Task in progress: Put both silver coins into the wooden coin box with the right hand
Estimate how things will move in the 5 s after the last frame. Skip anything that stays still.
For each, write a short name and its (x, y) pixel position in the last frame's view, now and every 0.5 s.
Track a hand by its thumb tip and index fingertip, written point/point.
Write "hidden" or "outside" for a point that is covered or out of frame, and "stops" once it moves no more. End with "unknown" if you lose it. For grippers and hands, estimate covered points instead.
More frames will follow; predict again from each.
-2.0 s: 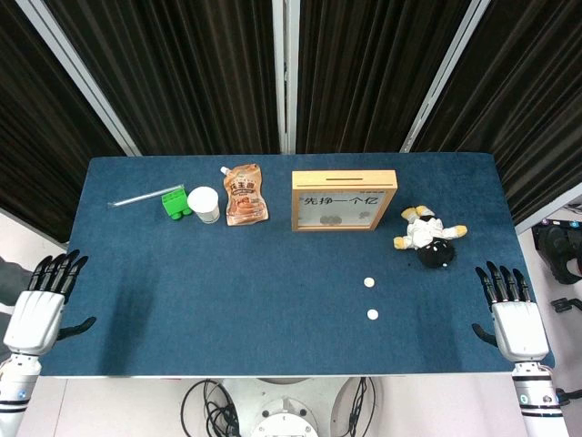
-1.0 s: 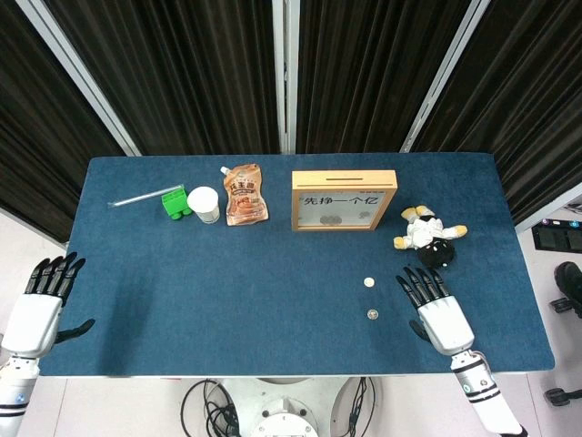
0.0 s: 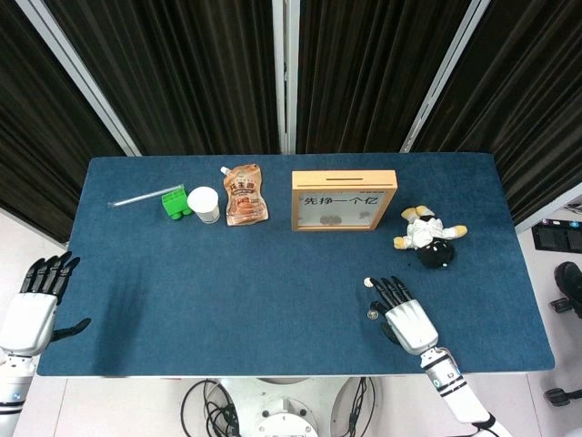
silver coin: (373, 314) (373, 314) (373, 314) (374, 316) (373, 317) (372, 318) hidden hidden (371, 251) (364, 189) (362, 175)
right robot hand: (382, 324)/(371, 308) (380, 322)/(370, 310) (377, 319)/(371, 313) (376, 321)/(372, 313) (375, 322)/(368, 310) (371, 321)/(367, 312) (371, 320)/(368, 315) (372, 300)/(369, 295) (373, 254)/(372, 248) (366, 192)/(362, 188) (363, 177)/(362, 171)

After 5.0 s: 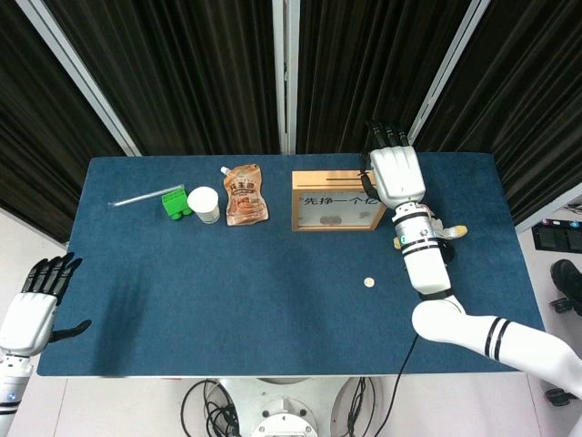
silver coin: (362, 175) (354, 178) (352, 180) (351, 180) hidden (337, 219) stops
right robot hand: (363, 177)/(362, 171) (354, 180)/(353, 174) (353, 181)/(352, 176) (352, 182)/(351, 176) (355, 181)/(352, 167) (366, 188)/(361, 143) (408, 230)/(400, 181) (425, 293)/(412, 254) (399, 300)/(386, 264) (386, 296)/(375, 271) (379, 293)/(369, 275)

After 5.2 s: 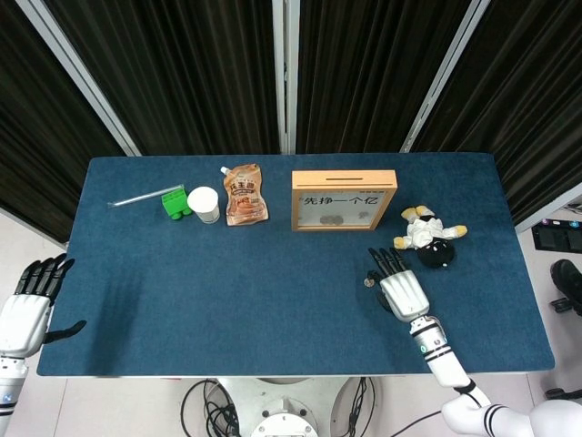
silver coin: (368, 282) (368, 282) (368, 282) (369, 283) (371, 284) (373, 286) (372, 286) (371, 284) (373, 271) (374, 229) (362, 183)
right robot hand: (378, 292)/(368, 276) (376, 291)/(367, 276) (376, 289)/(366, 277) (374, 288)/(367, 277) (373, 288)/(369, 281) (374, 290)/(370, 281) (374, 290)/(371, 282) (373, 286)/(371, 280) (374, 274)/(373, 267) (377, 233)/(377, 225) (364, 186)/(364, 180)

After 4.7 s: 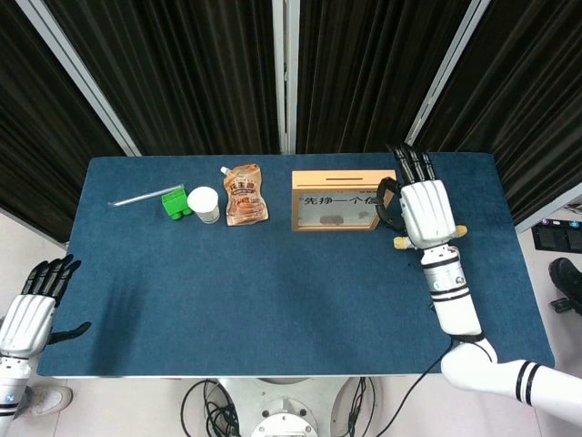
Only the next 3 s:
silver coin: (372, 201) (355, 171) (346, 178) (346, 180) hidden (305, 220) (305, 220)
right robot hand: (376, 205)/(376, 198) (356, 174)/(356, 168) (347, 180)/(346, 174) (347, 182)/(346, 174) (346, 179)/(344, 162) (347, 178)/(343, 143) (395, 211)/(388, 164)

